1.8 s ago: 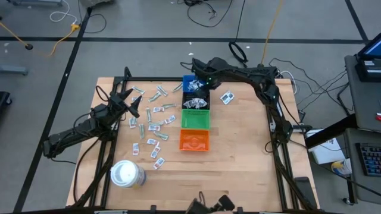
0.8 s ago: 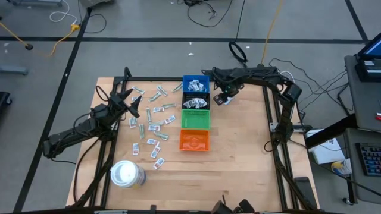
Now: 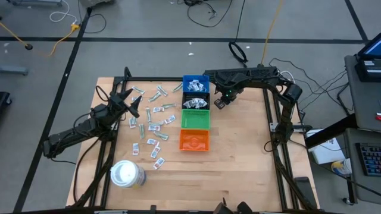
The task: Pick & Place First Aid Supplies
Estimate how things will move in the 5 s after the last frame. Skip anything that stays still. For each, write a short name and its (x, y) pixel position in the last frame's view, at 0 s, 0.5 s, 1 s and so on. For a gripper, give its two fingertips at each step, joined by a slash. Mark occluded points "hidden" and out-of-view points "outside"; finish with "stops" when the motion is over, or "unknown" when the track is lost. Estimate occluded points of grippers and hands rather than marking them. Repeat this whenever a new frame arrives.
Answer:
robot's right gripper: (224, 101)/(225, 101) (231, 100)/(232, 100) (221, 98)/(222, 98) (207, 97)/(207, 96) (203, 102)/(203, 101) (202, 104)/(205, 96) (204, 99)/(210, 93) (216, 92)/(222, 86) (228, 89)/(234, 83) (228, 95)/(233, 89) (231, 95)/(231, 94)

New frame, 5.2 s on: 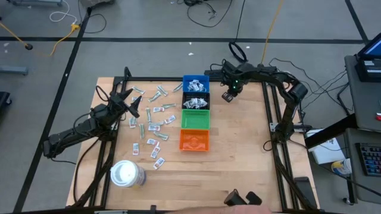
robot's right gripper: (232, 93)/(232, 93) (231, 97)/(232, 96) (213, 95)/(213, 94) (201, 96)/(201, 96) (190, 96)/(190, 95) (187, 95)/(189, 87) (206, 83)/(214, 70) (233, 87)/(244, 75) (240, 93)/(251, 83) (241, 101)/(250, 92) (243, 102)/(252, 94)

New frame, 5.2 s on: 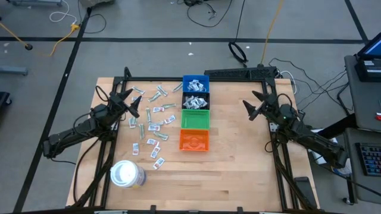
robot's left gripper: (133, 89)/(142, 95) (133, 89)/(142, 95) (133, 89)/(142, 95) (130, 85)/(139, 92) (140, 90)/(149, 97) (142, 106)/(150, 112) (144, 108)/(153, 112) (142, 108)/(152, 108) (138, 108)/(146, 107) (139, 113)/(147, 112) (144, 117)/(151, 117)

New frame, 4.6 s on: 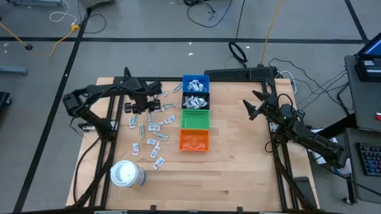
narrow green and white packet: (149, 115) (149, 115) (149, 115) (149, 113) hidden hidden hidden hidden hidden (195, 118) (195, 118)
robot's left gripper: (140, 114)/(148, 113) (145, 117)/(152, 117) (149, 118)/(151, 118) (150, 116)/(150, 116) (151, 109)/(151, 109) (163, 109)/(163, 109) (182, 111)/(182, 111) (191, 115)/(191, 115) (192, 114)/(192, 116) (188, 108)/(188, 118) (177, 102)/(180, 113)

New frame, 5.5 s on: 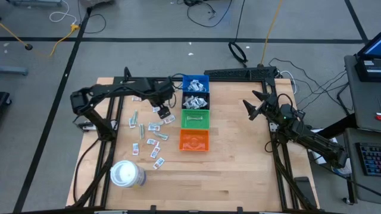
narrow green and white packet: (168, 106) hidden hidden hidden hidden hidden hidden hidden hidden (193, 121) (193, 121)
robot's left gripper: (160, 101)/(165, 111) (160, 102)/(164, 111) (164, 101)/(166, 110) (164, 104)/(166, 110) (162, 104)/(162, 104) (154, 106)/(154, 106) (170, 111)/(170, 111) (184, 115)/(184, 115) (191, 119)/(191, 119) (190, 117)/(190, 121) (185, 103)/(187, 113)

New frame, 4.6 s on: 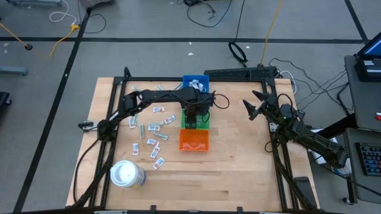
narrow green and white packet: (177, 88) hidden hidden (177, 88) hidden hidden hidden hidden (174, 81) (164, 95) hidden
robot's left gripper: (190, 115)/(190, 121) (182, 101)/(185, 111) (161, 102)/(167, 110) (155, 99)/(163, 107) (164, 87)/(173, 95) (170, 86)/(177, 92) (170, 88)/(175, 93) (173, 90)/(173, 91) (166, 88)/(166, 88) (157, 100)/(157, 100) (159, 112)/(159, 112)

